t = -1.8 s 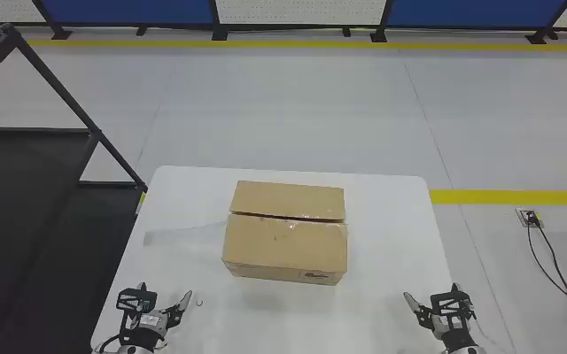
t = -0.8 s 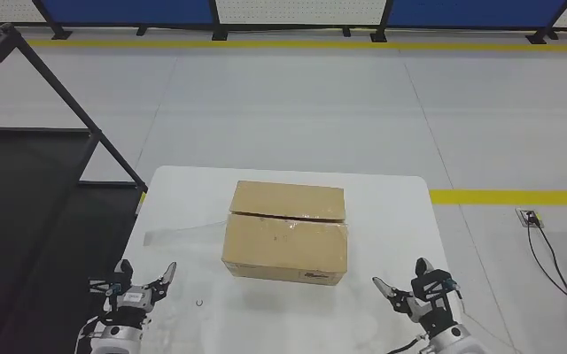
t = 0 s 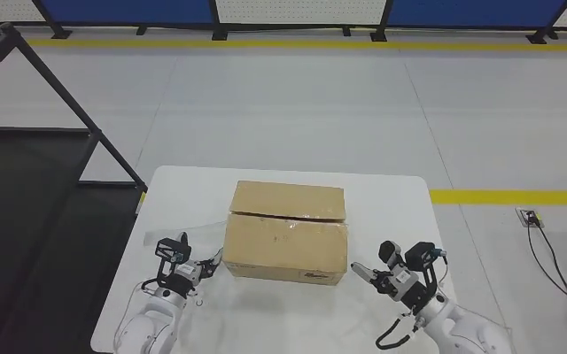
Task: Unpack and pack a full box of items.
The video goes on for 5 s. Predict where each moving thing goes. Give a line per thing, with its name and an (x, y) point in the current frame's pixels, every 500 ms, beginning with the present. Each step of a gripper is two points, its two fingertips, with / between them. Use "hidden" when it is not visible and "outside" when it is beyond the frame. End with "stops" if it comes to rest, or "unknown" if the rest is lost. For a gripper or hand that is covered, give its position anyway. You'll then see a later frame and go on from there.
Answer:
robot's left gripper: (180, 234)/(227, 251) (177, 237)/(226, 253) (139, 242)/(192, 247) (140, 242)/(193, 247) (152, 236)/(204, 248) (184, 248)/(228, 283) (196, 254)/(236, 289) stops
robot's right gripper: (351, 268)/(384, 245) (354, 265)/(377, 241) (342, 246)/(357, 230) (349, 250)/(351, 228) (360, 316)/(350, 264) (352, 352)/(346, 294) (351, 312)/(344, 269) (338, 252)/(335, 245) (324, 204)/(329, 222) (318, 169)/(322, 188) (317, 156)/(321, 183)

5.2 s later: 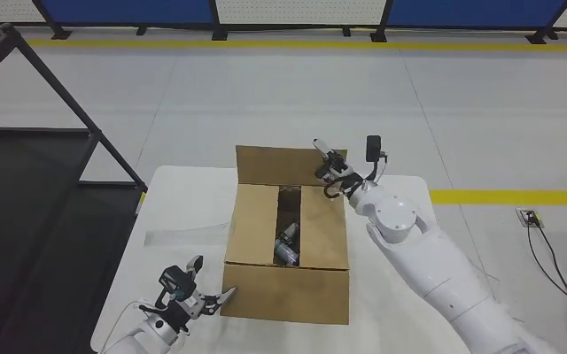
robot's left gripper: (196, 255)/(237, 291) (195, 259)/(236, 294) (198, 260)/(238, 294) (158, 249)/(205, 276) (143, 250)/(192, 271) (146, 251)/(194, 273) (142, 255)/(193, 282) (145, 245)/(199, 267) (141, 230)/(194, 243) (130, 240)/(181, 248) (138, 246)/(187, 256)
robot's right gripper: (315, 140)/(322, 170) (305, 141)/(324, 171) (306, 141)/(326, 171) (274, 160)/(292, 183) (260, 196)/(287, 212) (259, 188)/(274, 210) (234, 170)/(249, 199) (200, 176)/(223, 202) (188, 189)/(211, 212) (221, 168)/(228, 187) (272, 167)/(269, 182)

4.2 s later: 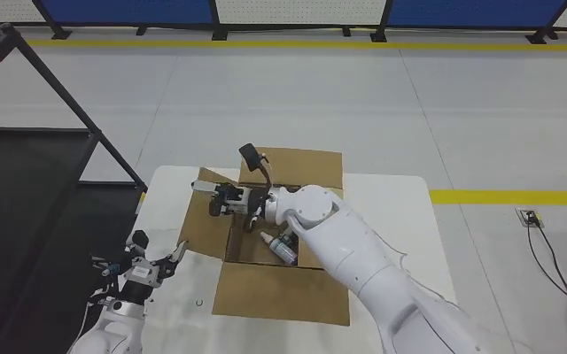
robot's left gripper: (135, 232)/(188, 243) (134, 244)/(184, 252) (130, 240)/(181, 251) (122, 223)/(185, 245) (217, 206)/(261, 245) (241, 206)/(281, 238) (240, 208)/(276, 217) (247, 207)/(283, 218) (267, 210)/(303, 220) (291, 216)/(317, 216) (308, 217)/(332, 220)
robot's right gripper: (194, 185)/(213, 206) (243, 163)/(246, 182) (276, 174)/(277, 190) (293, 179)/(288, 189) (379, 206)/(354, 199) (385, 206)/(359, 200) (403, 204)/(371, 199) (406, 206)/(372, 201) (410, 212)/(375, 206) (421, 214)/(384, 208) (422, 212)/(385, 207)

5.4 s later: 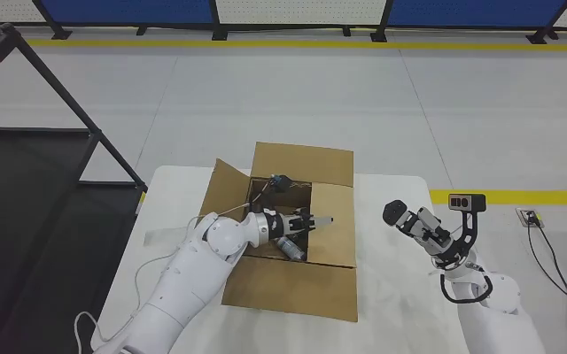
robot's left gripper: (308, 217)/(333, 220) (316, 215)/(341, 222) (350, 210)/(381, 227) (380, 233)/(417, 250) (380, 244)/(421, 257) (390, 220)/(427, 237) (339, 183)/(356, 217) (181, 219)/(176, 269) (181, 220)/(176, 263) (109, 212)/(87, 218) (100, 217)/(55, 229)
robot's right gripper: (422, 212)/(385, 207) (428, 219)/(388, 212) (475, 233)/(417, 219) (554, 251)/(474, 230) (564, 246)/(482, 227) (539, 230)/(466, 215) (493, 188)/(425, 183) (367, 186)/(355, 182) (352, 189)/(347, 184) (271, 227)/(312, 199) (275, 233)/(315, 208)

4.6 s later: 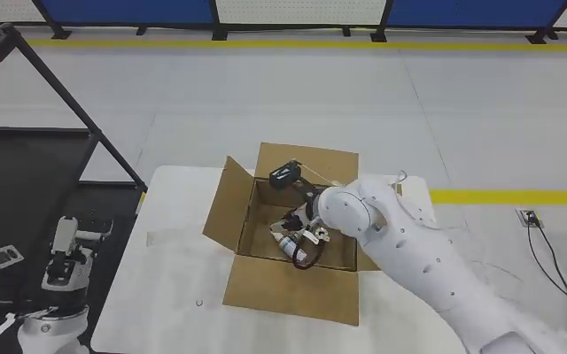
cylindrical metal fitting: (300, 232) (300, 232) (300, 232) (300, 232) (301, 232) (301, 233) (299, 228) (293, 216) (283, 211) (285, 219) (288, 224)
robot's left gripper: (97, 214)/(66, 222) (100, 217)/(55, 229) (132, 226)/(105, 233) (151, 234)/(125, 247) (130, 224)/(98, 237) (130, 224)/(100, 238) (131, 224)/(103, 238) (142, 219)/(117, 232) (154, 213)/(131, 226) (141, 207)/(115, 218) (146, 209)/(121, 218)
robot's right gripper: (271, 231)/(311, 202) (275, 233)/(315, 208) (281, 239)/(318, 211) (283, 242)/(318, 215) (286, 242)/(320, 218) (292, 237)/(314, 222) (291, 233)/(311, 220) (286, 222)/(303, 207) (277, 221)/(290, 202) (282, 235)/(298, 211) (284, 240)/(301, 215)

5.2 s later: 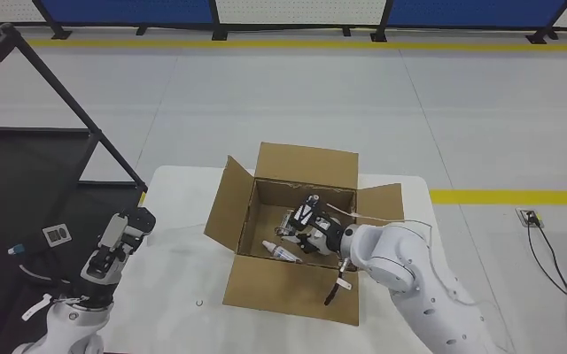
cylindrical metal fitting: (287, 223) (334, 235) (380, 247) (417, 257) (416, 259) (413, 258) (409, 255) (403, 250) hidden hidden hidden
robot's left gripper: (144, 211)/(119, 219) (156, 210)/(134, 217) (165, 208)/(147, 214) (165, 209)/(150, 215) (161, 209)/(146, 218) (156, 213)/(140, 223) (143, 214)/(119, 226) (104, 209)/(60, 222) (92, 209)/(43, 222) stops
robot's right gripper: (283, 239)/(300, 213) (383, 226)/(404, 201) (424, 257)/(442, 239) (410, 267)/(424, 251) (409, 269)/(422, 253) (412, 275)/(434, 247) (425, 239)/(455, 214) (401, 219)/(441, 186) (316, 237)/(354, 201) (296, 238)/(333, 204) (294, 242)/(333, 210)

